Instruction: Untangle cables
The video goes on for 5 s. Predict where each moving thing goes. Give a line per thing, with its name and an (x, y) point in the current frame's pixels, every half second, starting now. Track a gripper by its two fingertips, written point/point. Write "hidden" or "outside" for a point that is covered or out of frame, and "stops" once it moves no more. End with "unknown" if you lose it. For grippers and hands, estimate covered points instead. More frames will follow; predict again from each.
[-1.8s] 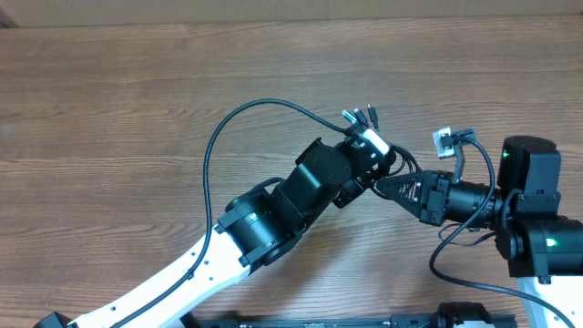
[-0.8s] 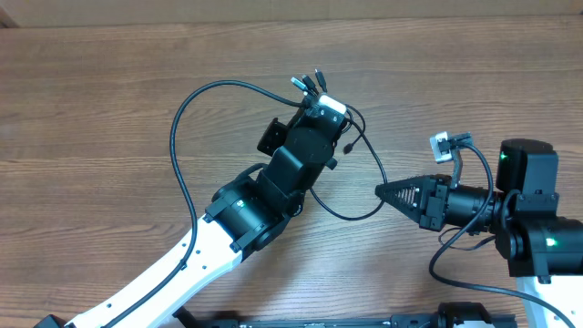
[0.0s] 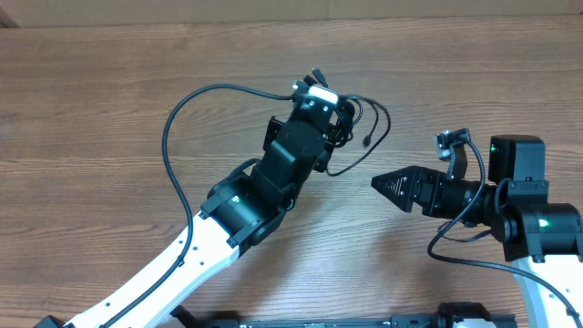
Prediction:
tangled black cable bundle: (340, 126) (353, 124) (366, 122) (362, 122) (353, 122) (349, 127) (364, 151) (372, 163) (369, 157) stops
robot's left gripper: (315, 110)/(316, 110) (330, 116)/(330, 116) (344, 126)/(344, 126) (350, 127)/(351, 127) (319, 120)/(320, 120) (312, 117)/(312, 117) (340, 133)/(340, 133) (357, 148)/(357, 149) (358, 148)/(358, 148) (338, 133)/(339, 133) (338, 133)/(339, 134)
robot's right gripper: (375, 183)/(400, 188) (372, 182)/(392, 184) (386, 150)/(403, 170) (400, 170)/(400, 170) (401, 176)/(401, 176) (393, 174)/(413, 185) (383, 167)/(403, 177) (379, 169)/(392, 175) (386, 172)/(386, 172) (386, 176)/(386, 176) (377, 172)/(393, 177)

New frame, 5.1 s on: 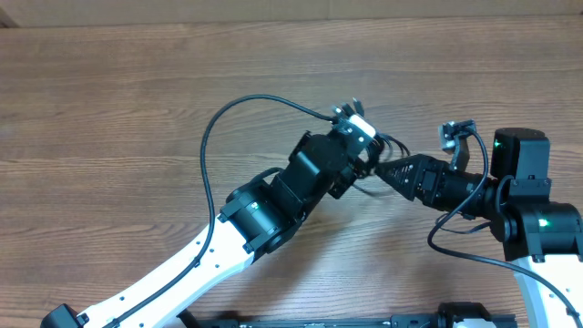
tangled black cable bundle: (369, 154) (381, 179) (380, 177) (376, 172) (376, 170) (376, 169) (376, 158) (375, 155) (376, 155) (382, 159) (388, 164)
robot's left gripper: (348, 140)/(348, 140) (364, 159)/(365, 159) (361, 156)/(361, 156) (357, 154)/(357, 155) (360, 154)/(360, 154) (359, 152)/(359, 153) (359, 142)/(359, 143) (339, 124)/(339, 125) (358, 139)/(358, 139) (365, 147)/(365, 147) (387, 153)/(387, 153)
robot's right gripper: (378, 170)/(396, 177) (390, 172)/(390, 173) (389, 172)/(391, 173) (387, 170)/(395, 174) (394, 171)/(395, 172) (392, 175)/(392, 175) (390, 181)/(390, 181) (385, 181)/(394, 181) (389, 165)/(407, 176) (400, 169)/(412, 177) (404, 173)/(409, 176)

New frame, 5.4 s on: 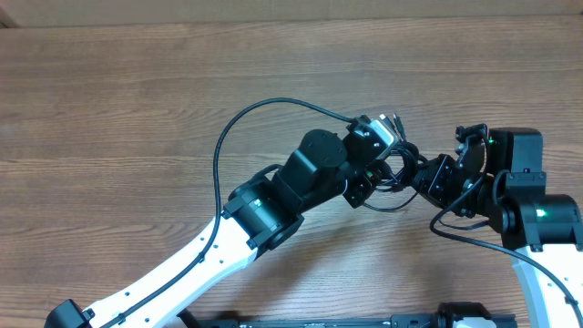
tangled black cable bundle: (393, 168) (380, 167) (373, 167) (372, 167) (373, 166) (375, 167) (381, 173) (382, 174) (384, 169) (383, 166) (382, 162)
robot's left gripper: (386, 153)/(386, 153) (358, 148)/(358, 149) (353, 149)/(353, 149) (352, 154)/(352, 154) (349, 149)/(349, 149) (360, 155)/(360, 155) (369, 164)/(369, 164) (373, 167)/(374, 167) (375, 168)/(375, 168) (377, 169)/(377, 169) (367, 164)/(367, 164)
robot's right gripper: (406, 175)/(406, 175) (395, 174)/(395, 174) (380, 173)/(380, 173) (375, 175)/(375, 175) (386, 171)/(391, 175) (392, 169)/(398, 174) (397, 171)/(398, 172) (398, 167)/(400, 168) (399, 159)/(399, 159) (397, 152)/(397, 152) (385, 153)/(385, 153)

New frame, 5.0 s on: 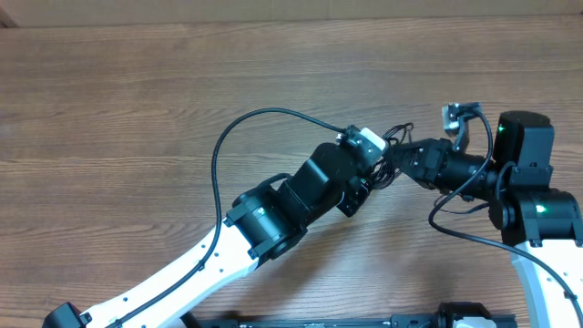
tangled black cable bundle: (382, 162) (363, 152) (344, 142) (379, 166) (399, 203) (402, 214) (397, 213) (389, 212) (377, 196) (370, 180) (370, 173)
robot's left gripper: (367, 164)/(367, 164) (359, 158)/(359, 158) (332, 141)/(333, 141) (360, 163)/(361, 163) (389, 191)/(390, 191) (399, 198)/(399, 198) (373, 162)/(373, 162) (381, 193)/(381, 193) (368, 178)/(368, 178) (358, 157)/(358, 157) (368, 157)/(368, 157)
robot's right gripper: (385, 153)/(385, 153) (380, 160)/(380, 160) (391, 169)/(391, 169) (407, 170)/(408, 171) (409, 169)/(411, 170) (410, 170)/(411, 171) (409, 173)/(411, 174) (411, 172)/(413, 173) (409, 170)/(411, 171) (389, 173)/(401, 172) (379, 185)/(397, 175)

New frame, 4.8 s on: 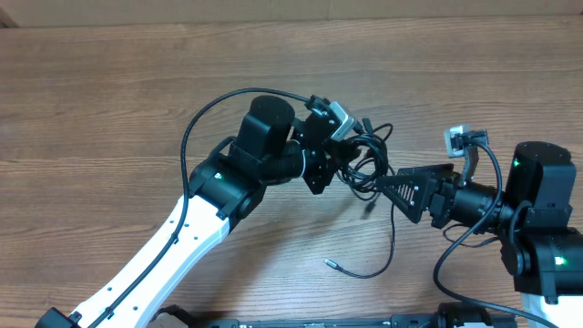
tangled black cable bundle: (367, 170) (375, 177) (383, 183) (387, 187) (395, 184) (400, 182) stops
robot's left gripper: (359, 153)/(359, 153) (372, 162)/(372, 162) (381, 170)/(382, 170) (365, 150)/(386, 182) (344, 148)/(376, 181) (347, 153)/(377, 186) (360, 162)/(372, 173) (361, 166)/(375, 174) (380, 184)/(389, 190) (382, 189)/(382, 189) (379, 202)/(379, 202)
robot's right gripper: (379, 183)/(397, 173) (386, 181)/(390, 178) (384, 182)/(392, 177) (388, 181)/(388, 180) (399, 175)/(399, 175) stops

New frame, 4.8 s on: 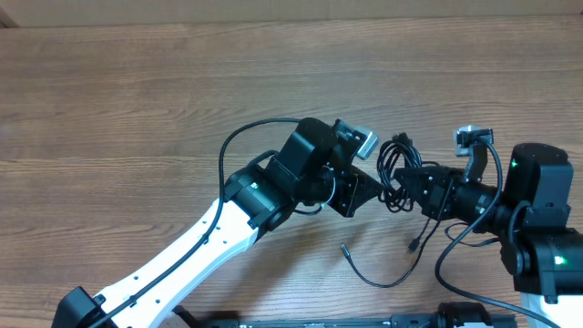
tangled black cable bundle: (400, 182) (401, 183) (411, 186) (413, 186) (405, 184) (398, 182) (395, 178) (393, 176) (395, 179) (393, 186) (393, 186)
robot's left gripper: (380, 192)/(380, 192) (382, 212)/(382, 212) (373, 205)/(377, 210) (380, 194)/(389, 213) (366, 169)/(377, 184) (371, 154)/(384, 168) (366, 134)/(383, 147) (360, 126)/(380, 137) (381, 127)/(401, 145) (360, 68)/(402, 95) (322, 91)/(370, 121)
robot's right gripper: (399, 173)/(399, 173) (399, 172)/(399, 172) (418, 173)/(418, 173) (412, 172)/(412, 172) (404, 171)/(404, 171) (403, 170)/(403, 170) (398, 167)/(398, 167) (400, 165)/(400, 165) (399, 169)/(399, 169) stops

